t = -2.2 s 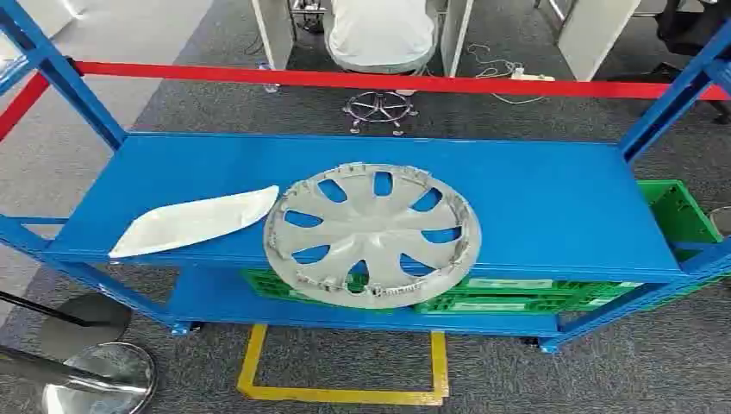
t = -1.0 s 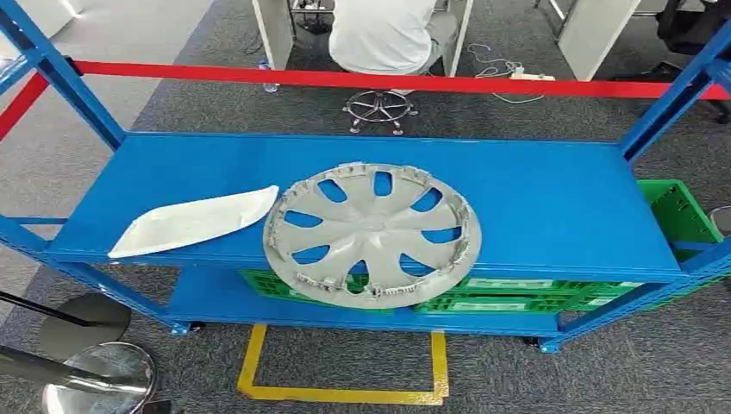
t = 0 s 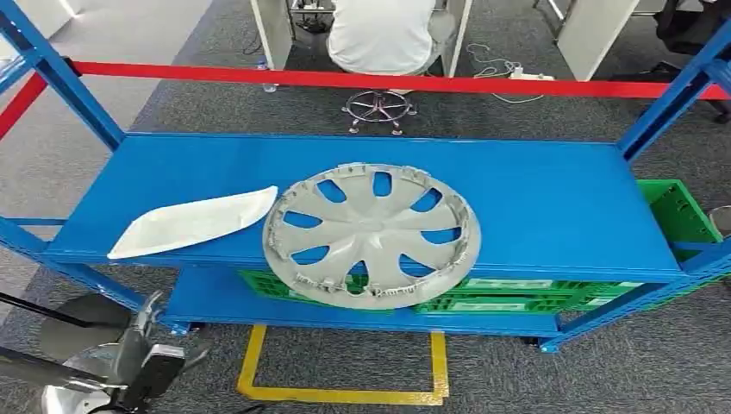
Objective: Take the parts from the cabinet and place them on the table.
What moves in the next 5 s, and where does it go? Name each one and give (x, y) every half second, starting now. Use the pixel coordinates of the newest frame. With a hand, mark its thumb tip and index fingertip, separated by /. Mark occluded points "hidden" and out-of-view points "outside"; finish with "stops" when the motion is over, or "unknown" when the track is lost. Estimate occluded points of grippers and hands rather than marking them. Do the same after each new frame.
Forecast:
white curved plastic cover: (194, 222) (194, 222) (194, 222) (198, 224) (185, 233) (188, 244) (196, 255) (192, 255) (198, 256) (199, 250) (202, 244)
left robot hand: (209, 350)/(161, 294) (203, 329)/(163, 268) (196, 315)/(164, 252) (183, 304)/(150, 246) (182, 299)/(148, 241) (188, 302)/(153, 244) (195, 305)/(159, 248) (194, 308)/(167, 249) (195, 299)/(169, 244) (188, 293)/(172, 253) (186, 289)/(171, 266)

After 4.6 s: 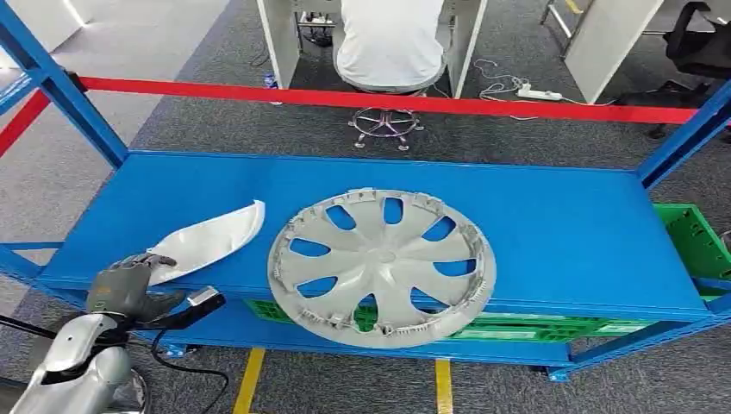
white curved plastic cover: (195, 246) (203, 244) (211, 242) (210, 238) (195, 231) (180, 223) (201, 225) (223, 240) (213, 251) (199, 259) (210, 260)
left robot hand: (185, 294)/(176, 263) (186, 288)/(169, 267) (188, 282)/(163, 270) (188, 278)/(159, 273) (186, 275)/(159, 274) (185, 272)/(159, 274) (199, 279)/(171, 280) (218, 301)/(187, 302) (213, 317)/(179, 320) (206, 329)/(169, 333) (216, 328)/(180, 333)

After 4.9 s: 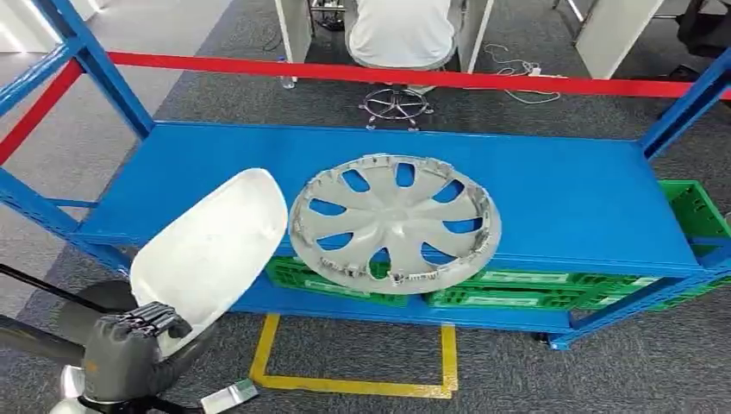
white curved plastic cover: (208, 261) (218, 259) (228, 255) (230, 254) (230, 255) (228, 255) (226, 254) (232, 252) (248, 250) (292, 252) (298, 253)
left robot hand: (215, 328)/(178, 333) (221, 327)/(186, 332) (228, 324)/(194, 329) (229, 324)/(196, 328) (231, 325)/(196, 329) (231, 323)/(195, 328) (229, 321)/(194, 327) (235, 320)/(199, 325) (249, 317)/(212, 321) (284, 319)/(248, 321) (288, 318)/(252, 321)

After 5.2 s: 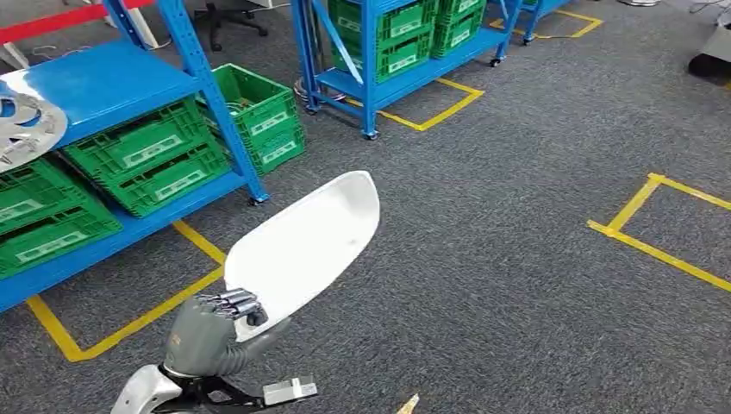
white curved plastic cover: (300, 254) (265, 254) (254, 254) (254, 255) (247, 252) (245, 239) (254, 230) (259, 225) (273, 223) (289, 219) (309, 217)
left robot hand: (290, 318)/(255, 320) (262, 317)/(226, 321) (252, 317)/(216, 322) (251, 318)/(215, 322) (247, 315)/(211, 320) (247, 305)/(212, 308) (254, 299)/(220, 300) (257, 295)/(224, 296) (266, 294)/(235, 291) (277, 290)/(244, 286) (293, 287)/(260, 284)

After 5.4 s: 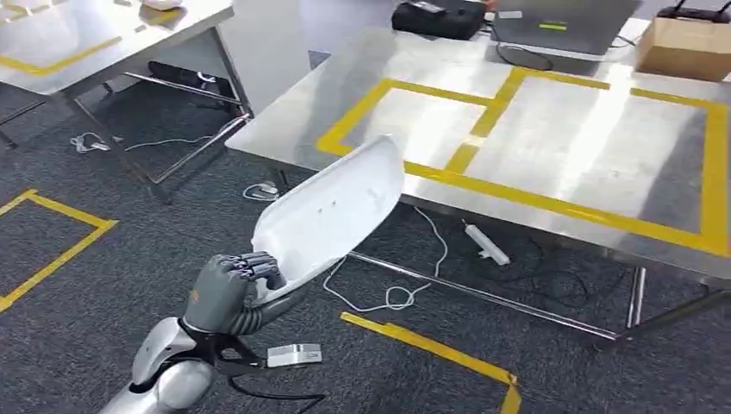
white curved plastic cover: (327, 217) (327, 203) (317, 193) (310, 184) (295, 186) (288, 185) (288, 186) (290, 185) (296, 184) (310, 186) (307, 179)
left robot hand: (308, 286)/(274, 284) (312, 268)/(278, 268) (307, 257)/(273, 256) (300, 249)/(270, 247) (290, 248)/(260, 247) (286, 245)/(256, 245) (287, 242)/(257, 242) (291, 239)/(262, 237) (296, 237)/(268, 234) (308, 236)/(281, 231) (305, 227)/(281, 221)

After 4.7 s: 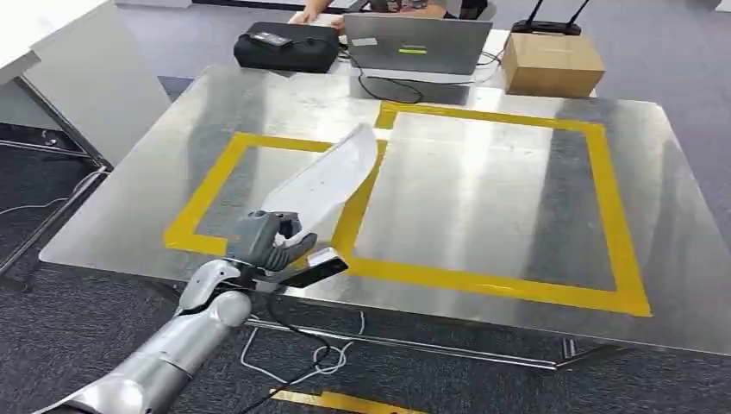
white curved plastic cover: (316, 186) (300, 174) (280, 170) (256, 177) (249, 179) (247, 179) (248, 171) (254, 149) (260, 128) (278, 104) (280, 87)
left robot hand: (314, 236)/(288, 230) (298, 222)/(276, 216) (278, 216)/(260, 202) (249, 223)/(237, 188) (191, 235)/(178, 204) (125, 248)/(110, 228) (86, 256)/(70, 242) outside outside outside outside

